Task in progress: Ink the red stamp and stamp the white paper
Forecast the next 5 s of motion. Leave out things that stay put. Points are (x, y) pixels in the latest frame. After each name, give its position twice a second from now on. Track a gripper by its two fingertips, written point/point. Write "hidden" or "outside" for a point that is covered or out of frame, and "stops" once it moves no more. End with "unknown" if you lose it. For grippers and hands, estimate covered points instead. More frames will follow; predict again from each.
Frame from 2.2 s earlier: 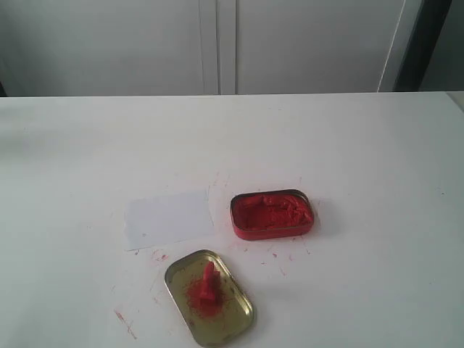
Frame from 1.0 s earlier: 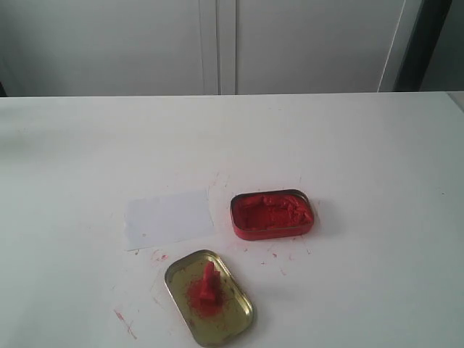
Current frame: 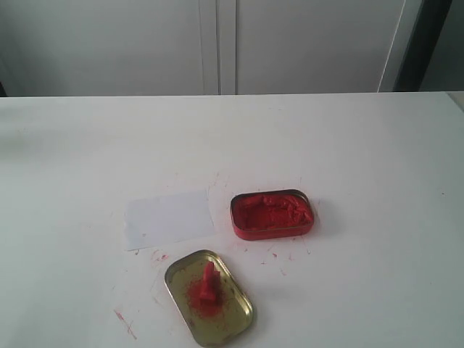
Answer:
robot's right gripper: outside outside outside outside outside outside outside (461, 263)/(461, 264) (399, 265)/(399, 265) (304, 261)/(304, 261) (222, 266)/(222, 266)

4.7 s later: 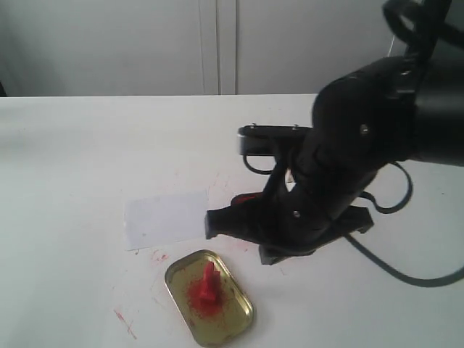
red stamp: (209, 284) (209, 284) (209, 284) (209, 284) (209, 284) (207, 284) (205, 274) (205, 253) (248, 210) (276, 190) (275, 197)
robot's right gripper: (265, 260)/(265, 260) (212, 264)/(212, 264) (204, 266)/(216, 267) (198, 272)/(223, 276) (198, 279)/(222, 283) (205, 282)/(214, 283) (203, 277)/(212, 279) (202, 249)/(211, 249) (243, 220)/(251, 218) (281, 190)/(288, 187) (273, 196)/(278, 191)

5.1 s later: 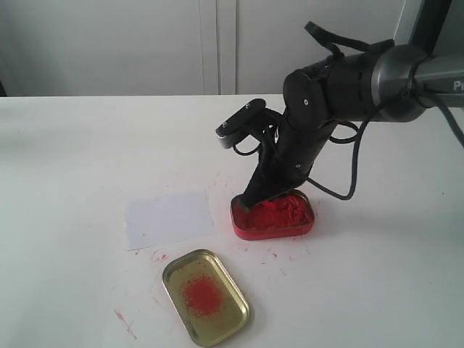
red stamp: (274, 199) (273, 207) (269, 212) (267, 212) (267, 212) (265, 211) (263, 208) (265, 208) (265, 207) (263, 212) (254, 205)
robot's right gripper: (268, 199)/(273, 194) (267, 205)/(272, 200) (264, 217)/(268, 212) (265, 227)/(269, 222) (264, 228)/(269, 223) (262, 222)/(267, 218) (260, 206)/(266, 203) (263, 213)/(268, 211) (262, 209)/(267, 208) (261, 214)/(266, 213) (254, 209)/(260, 209)

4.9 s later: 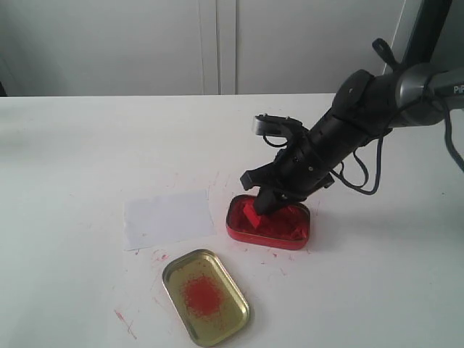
red stamp: (259, 208) (234, 195) (210, 181) (186, 167) (173, 187) (167, 201) (171, 207) (171, 212) (171, 212) (172, 212) (169, 204)
robot's right gripper: (255, 211)/(261, 211) (252, 187)/(258, 187) (221, 173)/(228, 172) (180, 173)/(187, 170) (158, 195)/(165, 191) (168, 207)/(174, 203) (170, 217)/(176, 212) (174, 228)/(181, 224) (174, 229)/(181, 225) (170, 218)/(176, 214) (167, 203)/(174, 199)

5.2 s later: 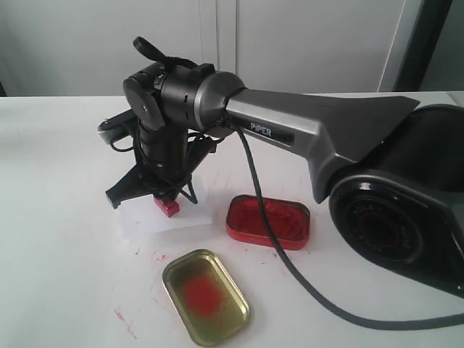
red stamp: (167, 198) (167, 206) (169, 205) (170, 208) (167, 212) (167, 209) (165, 205) (166, 203) (167, 202) (176, 197) (200, 198)
white paper sheet: (165, 210) (160, 217) (160, 215) (160, 216) (156, 220) (156, 218) (154, 214) (155, 209) stops
robot's right gripper: (165, 201)/(172, 198) (163, 210)/(170, 207) (166, 209)/(173, 207) (165, 209)/(172, 208) (162, 214)/(169, 213) (162, 210)/(169, 209) (159, 204)/(166, 204) (163, 202)/(170, 202) (164, 205)/(171, 205) (169, 199)/(176, 199) (190, 197)/(197, 197)

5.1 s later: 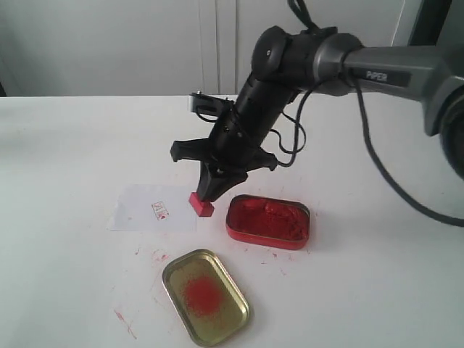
red stamp: (205, 198) (255, 198) (291, 223) (298, 258) (286, 281) (282, 289) (286, 289) (289, 289) stops
robot's right gripper: (201, 197)/(208, 197) (252, 198)/(259, 199) (287, 224)/(294, 226) (290, 258)/(296, 260) (278, 277)/(284, 280) (274, 285)/(280, 288) (272, 280)/(287, 288) (283, 263)/(304, 272) (303, 253)/(308, 255) (309, 252)/(309, 252) (326, 240)/(326, 240)

